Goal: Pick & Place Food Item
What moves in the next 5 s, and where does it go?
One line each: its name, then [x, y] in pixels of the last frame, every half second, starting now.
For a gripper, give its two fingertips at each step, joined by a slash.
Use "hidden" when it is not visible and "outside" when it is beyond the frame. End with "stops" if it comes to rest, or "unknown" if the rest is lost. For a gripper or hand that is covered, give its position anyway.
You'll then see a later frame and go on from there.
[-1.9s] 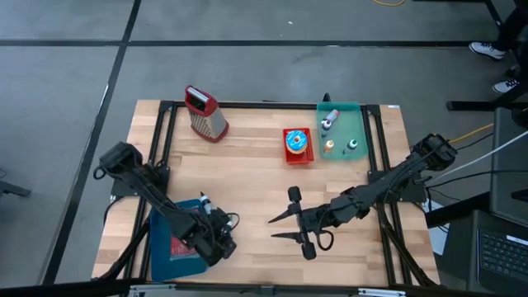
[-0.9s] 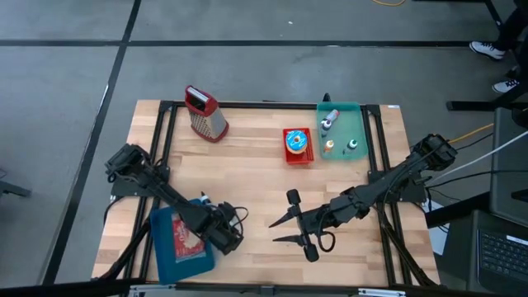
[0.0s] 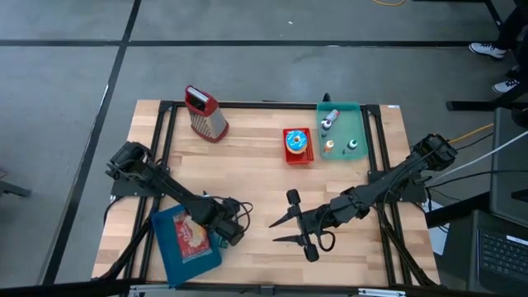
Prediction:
robot's left gripper: [225, 218]/[234, 228] [225, 219]/[233, 228] [227, 215]/[235, 225] [225, 217]/[233, 226] [230, 218]/[233, 223] [251, 213]/[251, 214] [237, 220]/[242, 230] [231, 219]/[237, 232] [228, 220]/[234, 231] [234, 220]/[237, 225] [258, 210]/[260, 215]

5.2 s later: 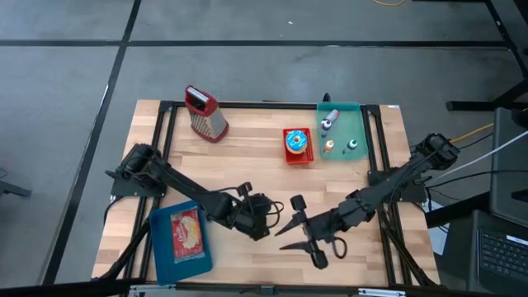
green food coloring bottle: hidden [281, 207] [290, 209] [289, 214] [285, 224] [288, 226] [291, 227] [297, 213] [304, 178] [328, 161] [335, 149]
robot's left gripper: [266, 203]/[268, 209] [287, 198]/[289, 205] [298, 203]/[298, 212] [293, 210]/[293, 219] [288, 222]/[288, 231] [298, 219]/[297, 227] [298, 222]/[296, 231] [280, 212]/[281, 235] [264, 226]/[266, 245] stops
robot's right gripper: [279, 250]/[275, 237] [294, 250]/[291, 236] [296, 248]/[294, 234] [294, 239]/[293, 225] [291, 241]/[290, 219] [285, 238]/[284, 218] [285, 233]/[285, 223] [285, 218]/[286, 209] [297, 177]/[302, 171] [325, 157]/[330, 154] [329, 143]/[335, 142]

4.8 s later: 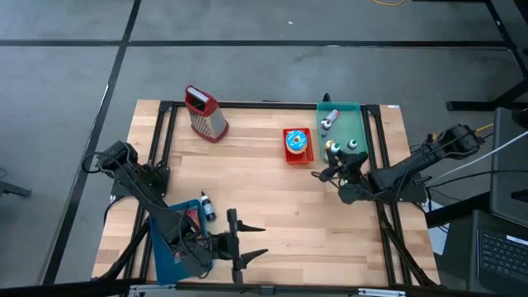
green food coloring bottle: [333, 153] [337, 143] [342, 139] [344, 139] [337, 139] stops
robot's left gripper: [265, 230]/[267, 248] [265, 230]/[268, 248] [265, 229]/[268, 248] [265, 229]/[268, 247] [265, 229]/[268, 247] [266, 226]/[269, 243] [255, 209]/[263, 222] [217, 194]/[225, 204] [209, 204]/[210, 207] [207, 208]/[207, 209] [203, 208]/[203, 209]
robot's right gripper: [327, 149]/[333, 147] [332, 140]/[338, 138] [337, 137]/[343, 136] [339, 136]/[346, 134] [336, 136]/[347, 135] [333, 137]/[345, 135] [317, 140]/[329, 134] [315, 145]/[327, 138] stops

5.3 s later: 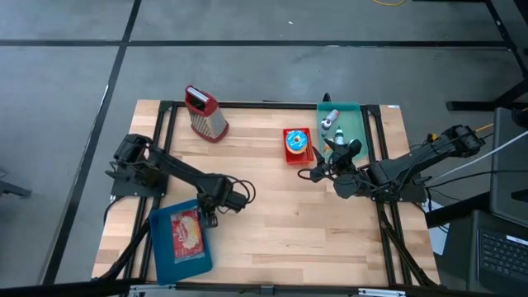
black food coloring bottle: hidden hidden [246, 207] [267, 207] [275, 208] [275, 208] hidden hidden hidden hidden hidden
robot's left gripper: [202, 207]/[202, 207] [203, 209]/[203, 209] [227, 205]/[227, 205] [269, 199]/[270, 202] [249, 240]/[246, 254] [218, 278]/outside outside outside outside stops
robot's right gripper: [313, 147]/[324, 140] [313, 147]/[324, 140] [313, 147]/[324, 140] [300, 167]/[308, 158] [290, 200]/[296, 192] [276, 204]/[286, 197] [260, 212]/[273, 208] [256, 210]/[271, 209] [278, 208]/[294, 208] [288, 214]/[302, 214] [289, 212]/[297, 213]

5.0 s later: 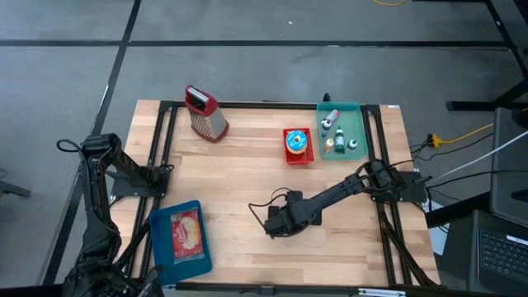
black food coloring bottle: hidden hidden [318, 139] [332, 136] hidden hidden [332, 134] stops
robot's left gripper: outside [200, 286]/outside [245, 239]/[238, 256] [246, 206]/[242, 218] [243, 210]/[238, 223] [244, 208]/[239, 221] [246, 203]/[241, 216] [248, 198]/[243, 210] [252, 186]/[250, 199] [233, 182]/[229, 197] [209, 174]/[202, 190]
robot's right gripper: [289, 212]/[297, 213] [291, 195]/[296, 195] [303, 160]/[308, 160] [327, 138]/[332, 139] [342, 135]/[347, 136] [338, 124]/[347, 127] [330, 129]/[341, 132] [304, 148]/[315, 148] [290, 195]/[300, 184] [296, 234]/[300, 217] [299, 240]/[304, 221]

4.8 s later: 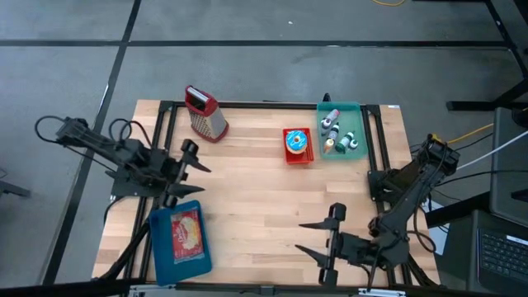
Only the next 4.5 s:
robot's left gripper: [212, 172]/[206, 189] [207, 193]/[196, 208] [207, 202]/[197, 215] [185, 188]/[175, 202] [183, 189]/[173, 202] [196, 193]/[187, 205] [208, 182]/[204, 195] [212, 176]/[209, 189] [212, 178]/[209, 191] [212, 181]/[208, 193]
robot's right gripper: [296, 246]/[300, 226] [320, 254]/[324, 235] [327, 264]/[317, 248] [350, 221]/[342, 204] [353, 211]/[346, 197] [352, 210]/[345, 197] [349, 213]/[342, 200] [348, 214]/[341, 201] [358, 227]/[348, 216] [368, 237]/[356, 227]

